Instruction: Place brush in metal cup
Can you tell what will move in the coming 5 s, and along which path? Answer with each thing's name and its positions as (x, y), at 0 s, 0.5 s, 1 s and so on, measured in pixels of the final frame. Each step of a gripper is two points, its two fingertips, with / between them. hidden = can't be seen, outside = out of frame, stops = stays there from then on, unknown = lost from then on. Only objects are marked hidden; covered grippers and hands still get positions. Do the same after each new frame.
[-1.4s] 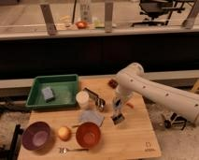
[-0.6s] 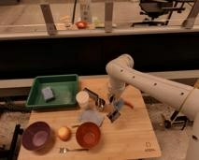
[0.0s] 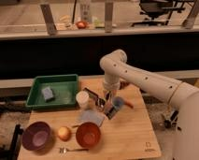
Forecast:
dish brush with black handle: (110, 106) (106, 105) (103, 104) (99, 102) (99, 103) (99, 103) (100, 103) (104, 107) (110, 109) (109, 110) (108, 111)
blue plastic cup: (118, 103) (118, 103) (118, 103) (118, 103) (118, 103) (118, 103) (118, 103) (118, 103) (127, 104) stops
orange carrot: (128, 104) (128, 104) (128, 104) (128, 104) (128, 104) (128, 104) (128, 104) (128, 104) (137, 105) (138, 105) (139, 106)
robot's right gripper: (109, 96)/(108, 96) (106, 95)/(104, 95) (102, 94)/(101, 94) (100, 94)/(99, 93) (101, 95)/(99, 94) (102, 95)/(99, 94) (107, 95)/(93, 91) (109, 96)/(90, 90) stops

